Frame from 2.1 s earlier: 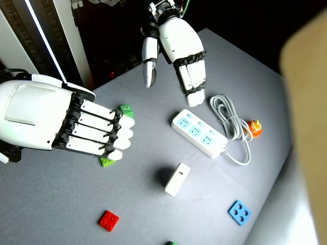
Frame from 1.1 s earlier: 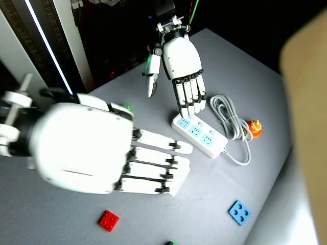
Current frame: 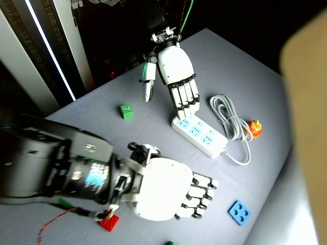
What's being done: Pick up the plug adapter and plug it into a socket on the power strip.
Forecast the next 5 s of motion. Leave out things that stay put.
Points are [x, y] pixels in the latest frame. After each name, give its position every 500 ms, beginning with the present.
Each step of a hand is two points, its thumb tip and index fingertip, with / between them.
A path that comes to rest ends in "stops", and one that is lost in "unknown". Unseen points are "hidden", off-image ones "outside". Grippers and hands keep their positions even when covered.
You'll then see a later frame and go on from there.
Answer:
left robot hand: [159, 155]/[218, 185] [164, 162]/[217, 187] [168, 166]/[219, 188] [169, 166]/[219, 189] [165, 165]/[214, 189] [166, 166]/[214, 190] [167, 165]/[214, 187] [169, 165]/[206, 185] [171, 166]/[198, 183] [173, 166]/[192, 181] [174, 167]/[191, 183]
right robot hand: [147, 101]/[182, 119] [145, 104]/[179, 122] [144, 106]/[178, 124] stops

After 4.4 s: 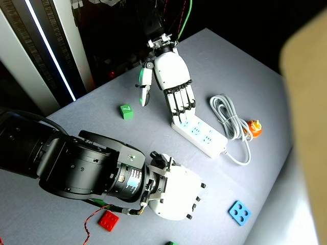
white plug adapter: hidden hidden hidden hidden [220, 128] [220, 128] [218, 132] [211, 136] [213, 141] [213, 141] [211, 139]
left robot hand: [173, 166]/[192, 181] [174, 167]/[191, 182] [188, 146]/[210, 159] [202, 136]/[223, 149] [211, 123]/[227, 139] [212, 121]/[226, 139] [210, 124]/[223, 142] [204, 129]/[215, 146] [206, 133]/[218, 150] [206, 134]/[217, 151] [205, 132]/[216, 148]

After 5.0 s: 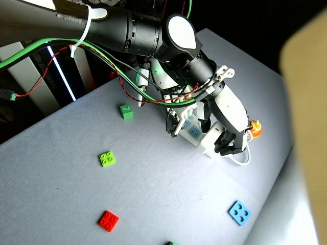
right robot hand: [139, 106]/[175, 125] [139, 106]/[174, 125] [139, 106]/[173, 125] [138, 106]/[172, 124] [136, 105]/[169, 124] [135, 105]/[167, 124] [133, 104]/[165, 124] stops

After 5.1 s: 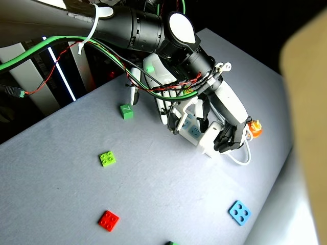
left robot hand: [203, 132]/[215, 147] [204, 132]/[216, 147] [205, 132]/[216, 147] [205, 133]/[217, 146] [205, 133]/[218, 146] [204, 134]/[218, 147] [202, 134]/[216, 148] [202, 134]/[222, 149] [204, 133]/[233, 150] [206, 132]/[244, 151] [194, 128]/[242, 152]

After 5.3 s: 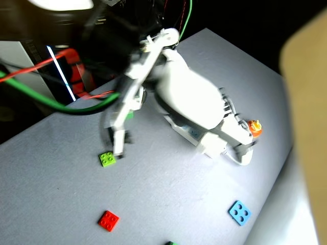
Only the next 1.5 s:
left robot hand: [186, 125]/[241, 152] [150, 125]/[182, 139] [122, 122]/[144, 134] [99, 120]/[113, 129]
right robot hand: [141, 104]/[174, 122] [143, 96]/[175, 117] [142, 91]/[172, 110] [139, 92]/[158, 98]

